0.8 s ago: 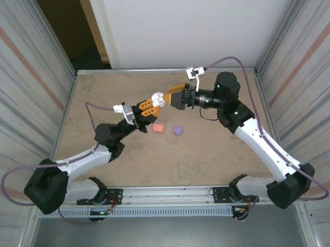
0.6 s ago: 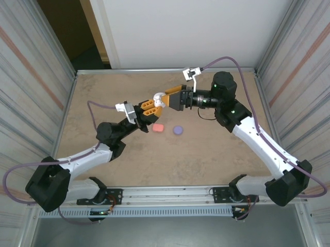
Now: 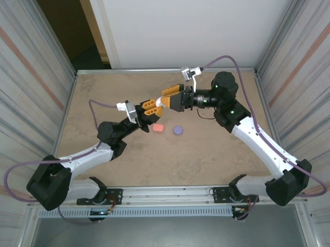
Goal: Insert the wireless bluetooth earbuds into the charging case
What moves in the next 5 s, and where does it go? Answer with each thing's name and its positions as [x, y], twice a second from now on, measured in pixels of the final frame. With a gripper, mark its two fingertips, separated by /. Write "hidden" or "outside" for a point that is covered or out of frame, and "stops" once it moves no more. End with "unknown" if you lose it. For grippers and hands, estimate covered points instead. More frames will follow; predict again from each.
white round earbud charging case: [161, 102] [161, 102] [159, 104] [160, 113] [167, 131] [169, 142] [168, 144] [167, 147] stops
robot's left gripper: [160, 104]/[162, 107] [161, 104]/[162, 107] [157, 105]/[158, 108] [155, 115]/[157, 118] [166, 135]/[168, 137] [167, 143]/[169, 144] [167, 147]/[169, 147] [166, 148]/[168, 149] [161, 148]/[167, 149] [153, 131]/[162, 134] [119, 114]/[138, 118]
robot's right gripper: [162, 99]/[163, 93] [165, 98]/[167, 92] [173, 95]/[181, 89] [186, 96]/[199, 92] [195, 92]/[208, 92] [198, 95]/[212, 94] [198, 96]/[212, 96] [197, 97]/[212, 97] [198, 97]/[213, 97] [209, 102]/[226, 102] [220, 115]/[240, 116]

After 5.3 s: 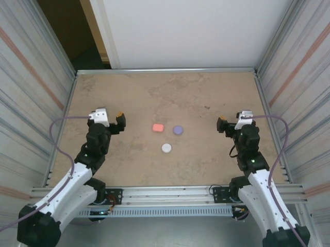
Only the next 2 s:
robot's left gripper: [100, 115]/[120, 113] [99, 115]/[118, 114] [97, 110]/[116, 111] [100, 112]/[118, 114] [105, 118]/[122, 121]
robot's right gripper: [223, 117]/[243, 118] [227, 119]/[245, 122] [220, 120]/[236, 121] [220, 111]/[236, 113] [220, 112]/[236, 113]

